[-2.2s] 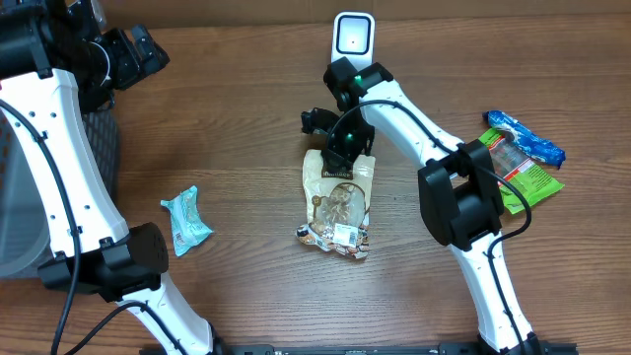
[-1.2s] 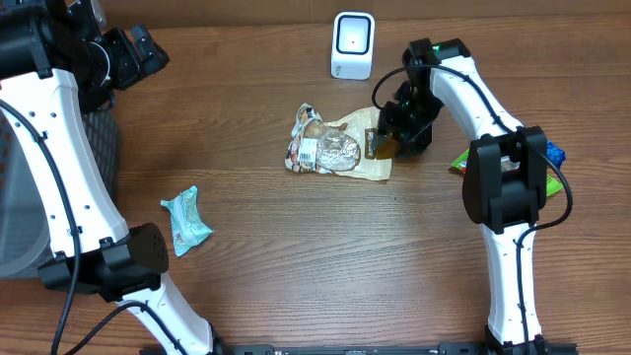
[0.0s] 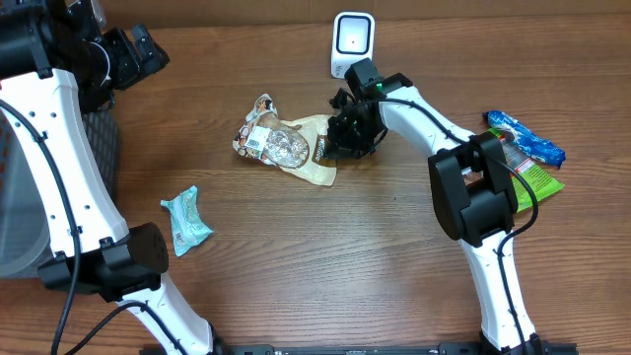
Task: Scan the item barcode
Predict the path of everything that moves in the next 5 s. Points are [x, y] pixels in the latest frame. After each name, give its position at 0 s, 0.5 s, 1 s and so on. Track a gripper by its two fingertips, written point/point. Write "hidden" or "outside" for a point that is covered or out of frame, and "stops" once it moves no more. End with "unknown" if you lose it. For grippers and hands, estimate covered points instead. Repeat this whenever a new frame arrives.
beige and brown snack pouch: [287, 144] [310, 147] [333, 151] [333, 151] [329, 151] [334, 153] [347, 112] [360, 55] [373, 31] hidden [414, 5]
robot's right gripper: [327, 156]/[327, 156] [366, 158]/[373, 159] [364, 128]/[407, 113] [339, 136]/[368, 108] [341, 169]/[363, 145] [349, 161]/[349, 161] [358, 123]/[358, 123] [379, 44]/[379, 44] [379, 39]/[379, 39] [420, 13]/[420, 13] outside

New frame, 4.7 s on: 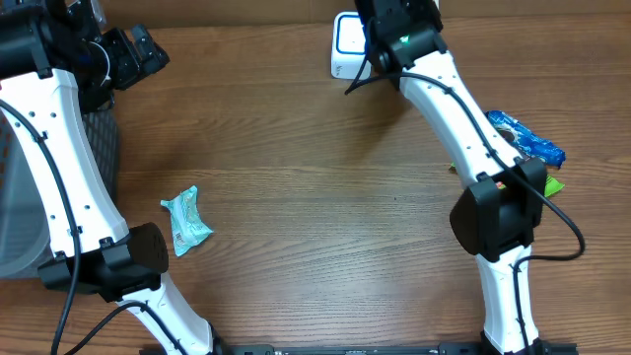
beige and brown snack pouch: hidden [413, 6] [399, 14] [395, 17] [397, 30] [391, 27] [384, 27] [384, 30] [384, 35] [325, 86] [421, 84]
robot's right gripper: [425, 10]/[425, 9] outside [406, 7]/[407, 7] [396, 18]/[396, 18] [411, 47]/[411, 47] [399, 39]/[399, 39] [391, 38]/[391, 38] [396, 40]/[396, 40] [396, 41]/[396, 41] [331, 100]/[331, 100] [433, 76]/[433, 76]

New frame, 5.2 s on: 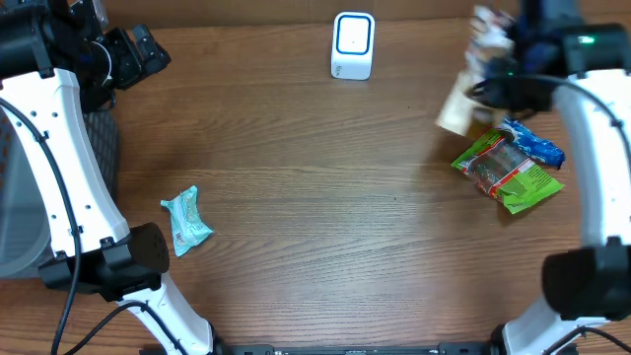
beige and brown snack pouch: [478, 75] [506, 131] [517, 152] stops
robot's left gripper: [119, 91]/[165, 61] [119, 91]/[165, 61] [119, 91]/[165, 61] [119, 91]/[165, 61] [119, 91]/[165, 61] [119, 91]/[165, 61] [119, 91]/[165, 61] [119, 91]/[165, 61] [128, 86]/[157, 66] [187, 150]/[205, 142] [162, 204]/[176, 195]
robot's right gripper: [499, 104]/[499, 104] [523, 157]/[543, 171] [422, 101]/[458, 110] [248, 154]/[285, 139] [185, 250]/[209, 223] [202, 235]/[219, 213] [212, 220]/[212, 220] [193, 220]/[210, 195] [280, 131]/[302, 123] [355, 89]/[390, 82] [351, 91]/[389, 81]

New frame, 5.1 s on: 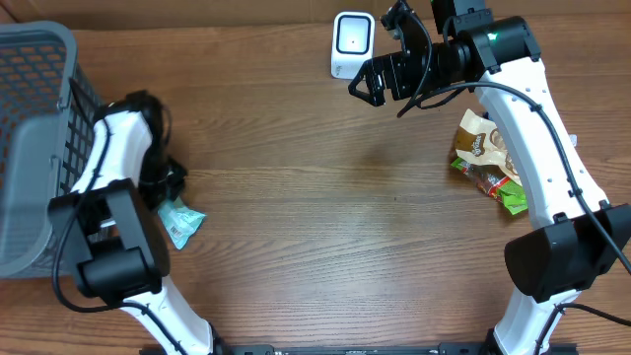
small teal packet: [176, 213] [192, 215] [278, 183] [300, 172] [301, 145] [297, 137] [285, 141] [288, 156] [297, 173] [300, 179] [300, 179]
robot's left gripper: [157, 212]/[170, 202] [183, 208]/[193, 200] [282, 169]/[285, 166] [290, 165]/[290, 165] [293, 140]/[293, 140] [281, 127]/[281, 127] [265, 129]/[265, 128] [277, 155]/[277, 155] [286, 167]/[286, 166] [261, 167]/[300, 154] [174, 142]/[204, 109]
robot's right gripper: [351, 92]/[389, 81] [352, 92]/[389, 81] [354, 92]/[394, 87] [360, 117]/[396, 126] [361, 120]/[397, 130] [361, 119]/[397, 130] [361, 120]/[397, 129] [361, 121]/[397, 129] [352, 126]/[388, 128] [346, 124]/[380, 119] [284, 149]/[311, 128]

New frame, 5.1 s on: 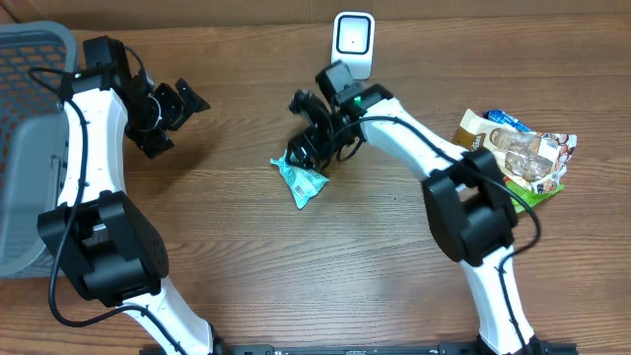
small teal packet: [300, 179] [302, 175] [318, 172] [328, 170] [328, 170] [332, 168] [337, 165] [332, 167] [323, 172] [315, 176] [310, 178]
robot's right gripper: [288, 161]/[313, 143] [300, 167]/[300, 167] [336, 153]/[357, 162] [329, 147]/[367, 132] [302, 166]/[316, 128] [321, 153]/[326, 141] [346, 149]/[348, 149] [356, 138]/[385, 146] [329, 159]/[340, 163] [335, 165]/[355, 177] [322, 176]/[323, 176]

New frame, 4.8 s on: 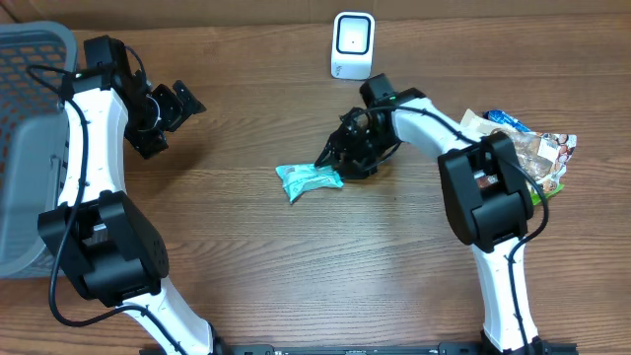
small teal packet: [310, 178] hidden hidden hidden [361, 22] [361, 19] [362, 16] [361, 18] [360, 20] [346, 26] [327, 32]
robot's right gripper: [317, 169]/[332, 178] [333, 167]/[333, 168] [400, 84]/[401, 84] [403, 20]/[403, 20] [371, 30]/[371, 30] [359, 26]/[360, 26] [368, 17]/[368, 17] [368, 30]/[368, 30] [367, 15]/[367, 15] [360, 23]/[360, 23] [322, 51]/[322, 51]

